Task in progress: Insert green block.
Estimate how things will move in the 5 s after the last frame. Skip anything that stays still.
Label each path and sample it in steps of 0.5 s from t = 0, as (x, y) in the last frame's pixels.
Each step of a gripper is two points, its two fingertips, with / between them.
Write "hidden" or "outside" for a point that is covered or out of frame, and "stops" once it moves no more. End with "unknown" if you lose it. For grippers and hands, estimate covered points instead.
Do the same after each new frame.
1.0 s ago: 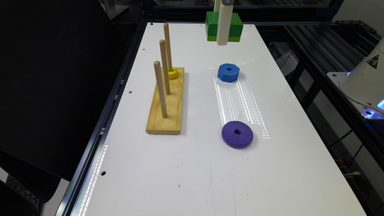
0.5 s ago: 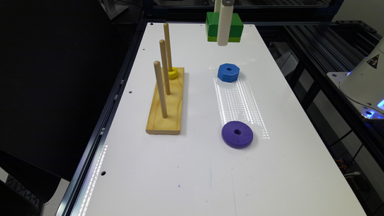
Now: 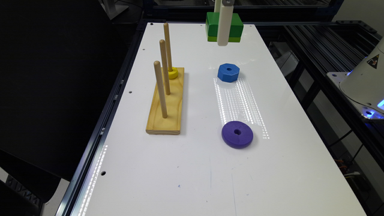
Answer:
green block: (224, 27) (224, 28) (209, 29) (193, 31) (179, 30) (166, 35) (165, 42) (164, 49) (163, 53) (162, 56) (161, 58)
robot gripper: (223, 44)/(216, 28) (223, 44)/(216, 28) (206, 46)/(203, 30) (190, 48)/(190, 32) (176, 47)/(179, 31) (163, 53)/(168, 35) (162, 60)/(167, 42) (161, 67)/(166, 48) (160, 71)/(166, 53) (159, 74)/(165, 55) (159, 76)/(165, 57)

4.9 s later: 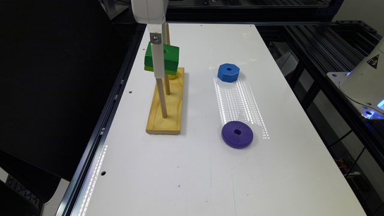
green block: (161, 59) (161, 56) (161, 56) (161, 56) (161, 56) (160, 55) (160, 55) (160, 55) (158, 60) (155, 66) (155, 66)
robot gripper: (159, 77)/(165, 58) (159, 74)/(165, 55) (159, 74)/(165, 55) (159, 74)/(165, 55) (158, 73)/(164, 54) (158, 73)/(164, 54) (158, 73)/(164, 54) (158, 73)/(164, 54) (155, 77)/(161, 58) (150, 83)/(158, 63) (150, 84)/(157, 63)

